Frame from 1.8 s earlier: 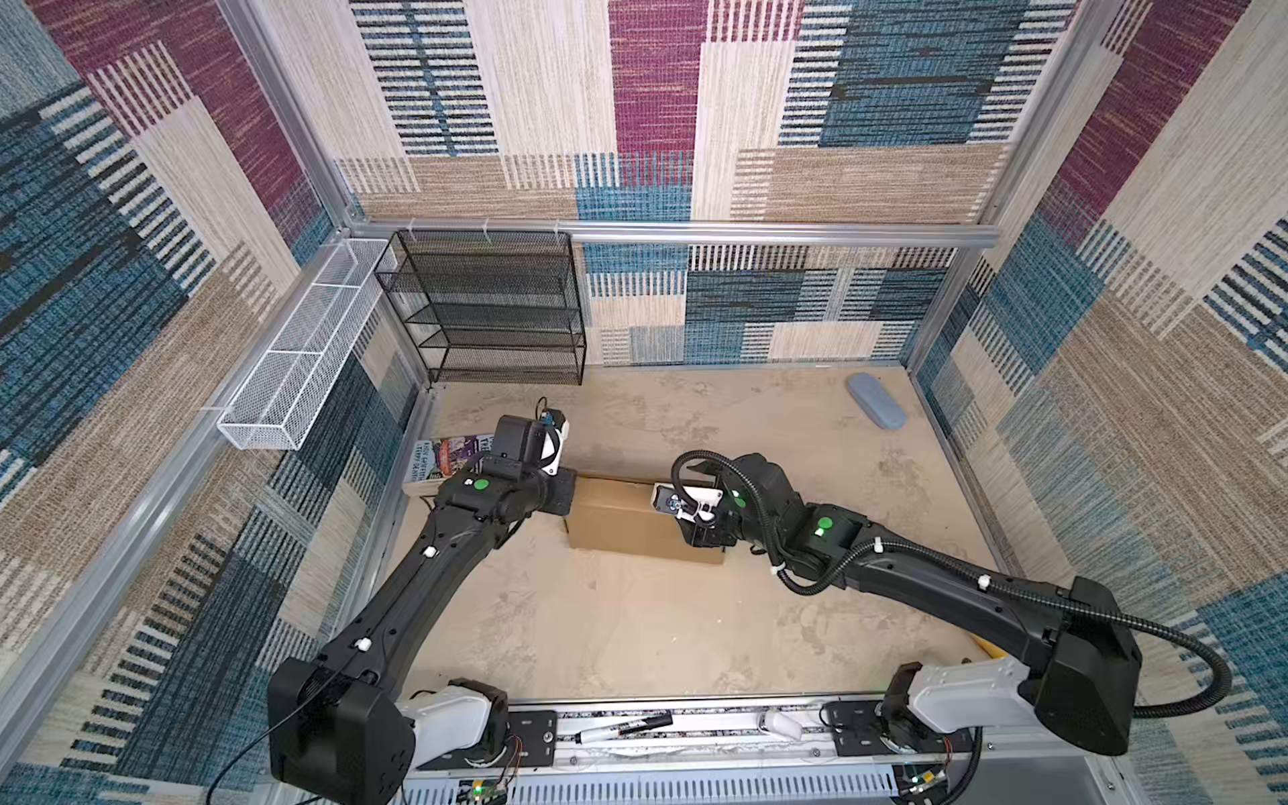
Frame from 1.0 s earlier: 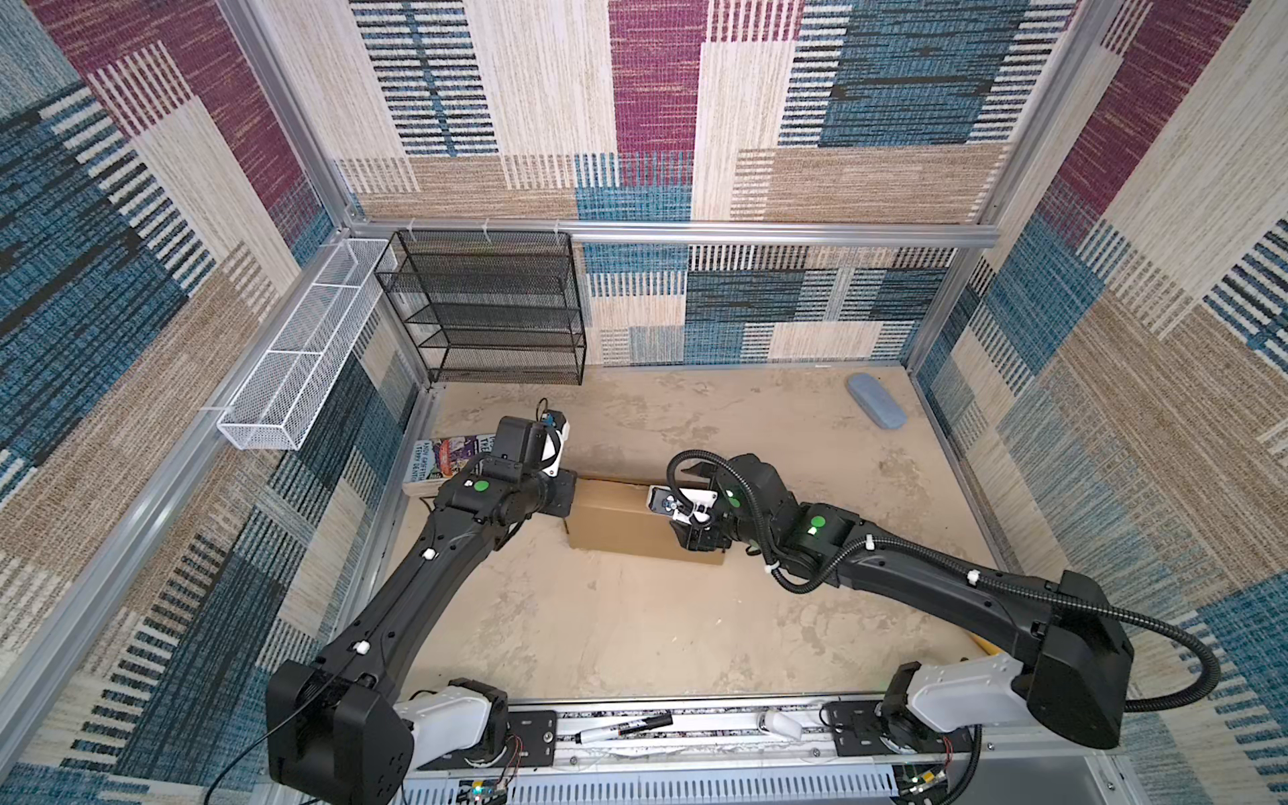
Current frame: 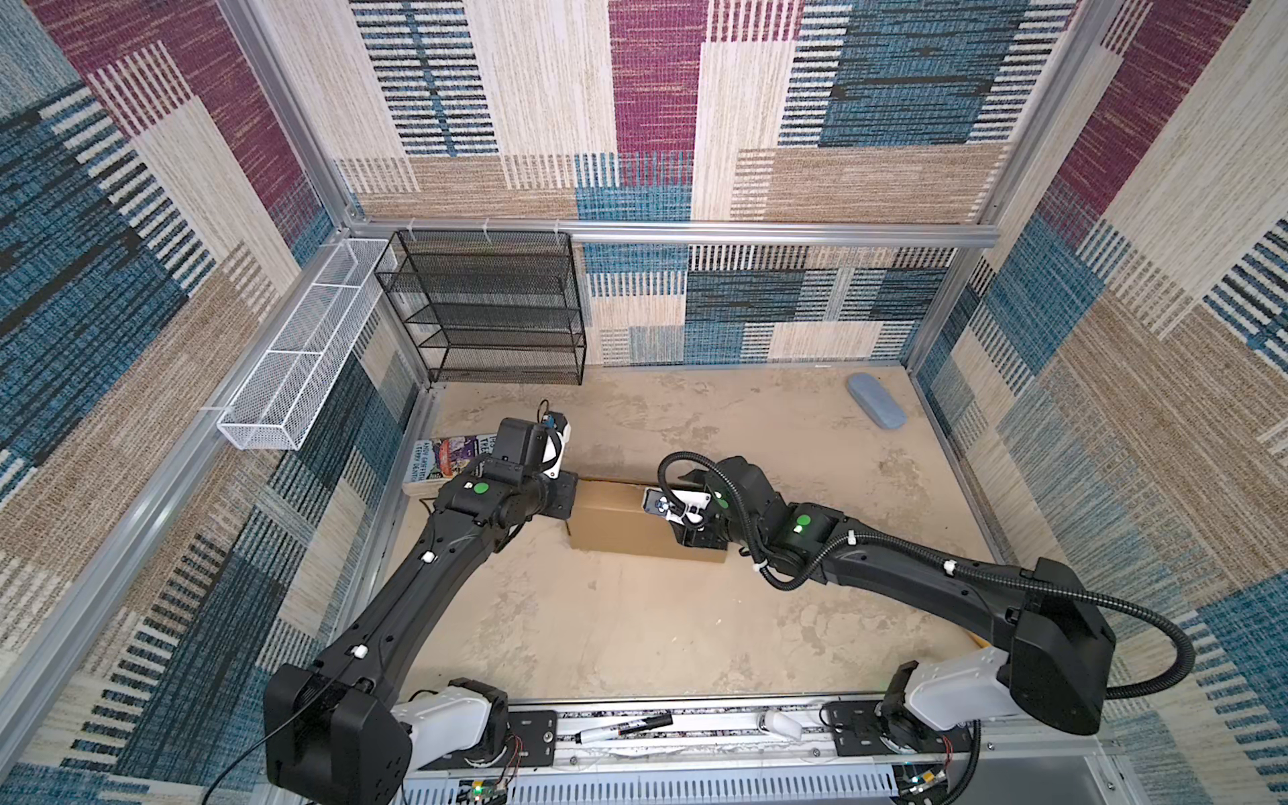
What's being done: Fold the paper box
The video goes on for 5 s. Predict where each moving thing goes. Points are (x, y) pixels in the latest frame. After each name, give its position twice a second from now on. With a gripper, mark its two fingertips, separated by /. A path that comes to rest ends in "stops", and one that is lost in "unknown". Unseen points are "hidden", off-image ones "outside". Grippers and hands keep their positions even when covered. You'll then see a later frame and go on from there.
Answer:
robot's left gripper: (563, 486)/(565, 486) (555, 494)/(566, 496) (545, 489)/(565, 493) (525, 478)/(560, 481) (553, 479)/(580, 469) (560, 485)/(583, 474) stops
robot's right gripper: (672, 519)/(682, 479) (670, 516)/(680, 479) (669, 514)/(680, 478) (671, 513)/(682, 478) (672, 514)/(682, 481) (672, 514)/(682, 482) (670, 515)/(684, 474) (679, 489)/(702, 448) (698, 478)/(729, 448) (709, 477)/(740, 464) (725, 482)/(751, 479)

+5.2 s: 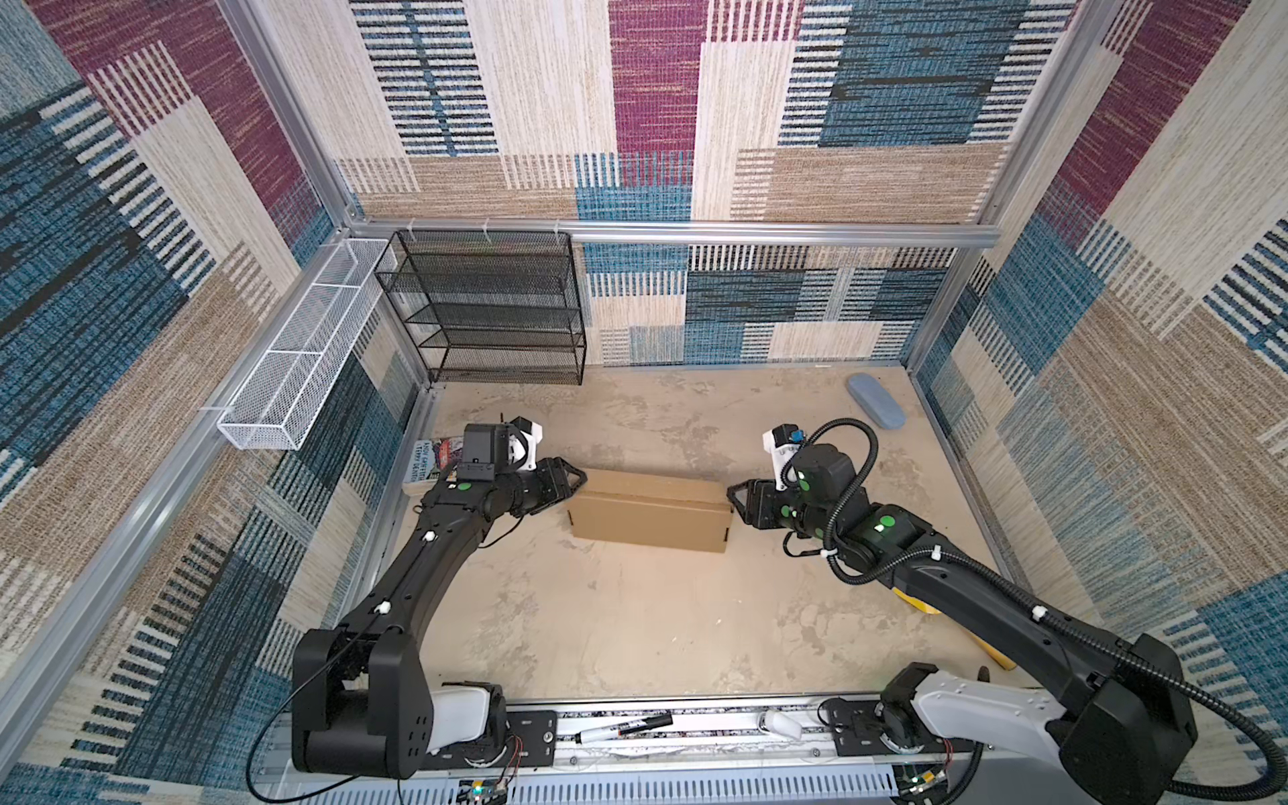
robot's left gripper: (565, 488)/(585, 478) (565, 489)/(585, 480) (570, 487)/(584, 480) (570, 484)/(584, 478) (568, 489)/(585, 481) (560, 491)/(576, 483) (566, 493)/(578, 487) (568, 497)/(579, 491) (566, 511)/(578, 505) (564, 536)/(575, 530) (561, 541)/(576, 533)
robot's right gripper: (729, 492)/(752, 491) (725, 498)/(743, 499) (724, 495)/(735, 496) (730, 486)/(739, 487) (728, 481)/(738, 481) (727, 481)/(738, 481) (726, 479)/(736, 479) (727, 484)/(738, 483) (728, 498)/(741, 496) (730, 522)/(744, 520) (732, 517)/(745, 515)

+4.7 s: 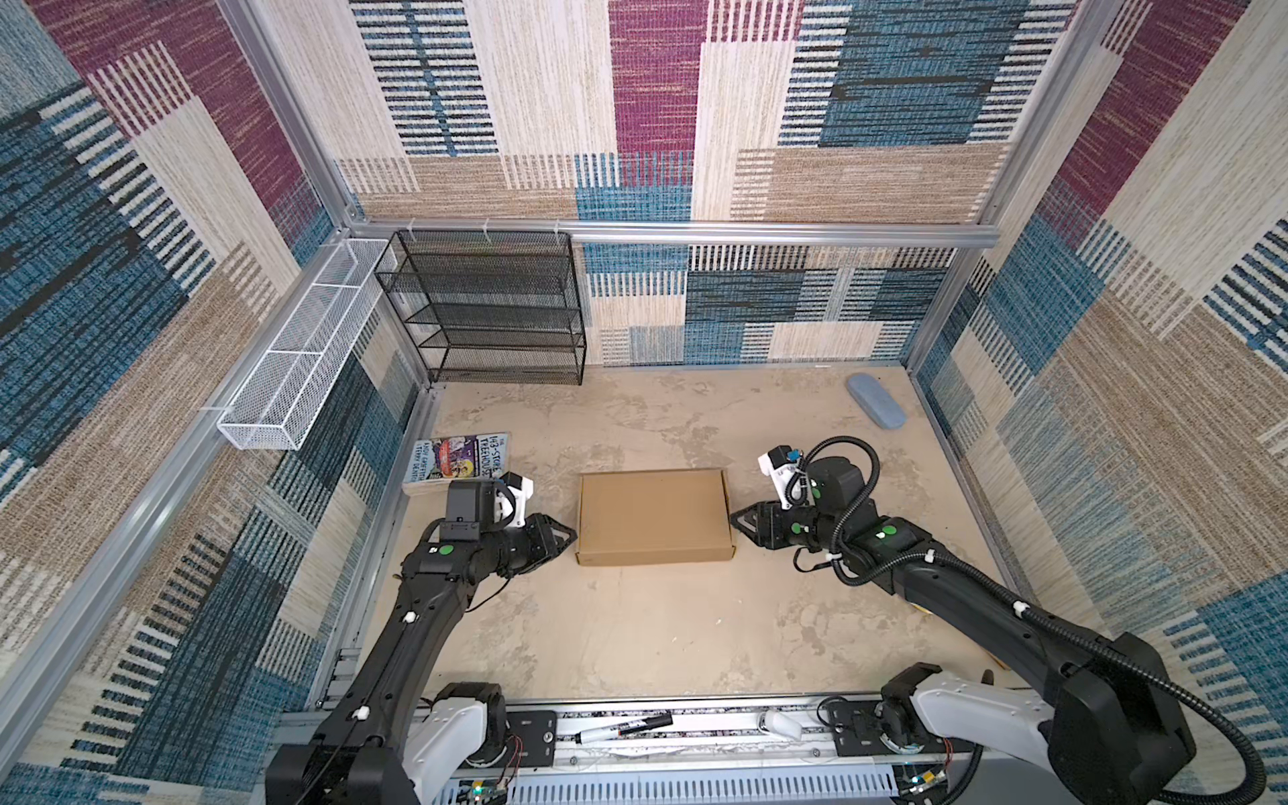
robot's left gripper: (563, 541)/(575, 534) (559, 535)/(570, 529) (558, 512)/(559, 511) (567, 504)/(568, 503) (580, 505)/(581, 505) (581, 502)/(582, 502) (563, 491)/(577, 485) (516, 499)/(563, 482) (473, 516)/(526, 498) (469, 519)/(523, 510) (473, 490)/(525, 483)
robot's right gripper: (730, 519)/(744, 517) (737, 510)/(745, 509) (741, 498)/(744, 498) (734, 496)/(737, 495) (725, 497)/(728, 497) (729, 500)/(734, 499) (749, 491)/(758, 490) (774, 470)/(811, 467) (799, 476)/(852, 477) (818, 474)/(874, 479) (833, 479)/(891, 487)

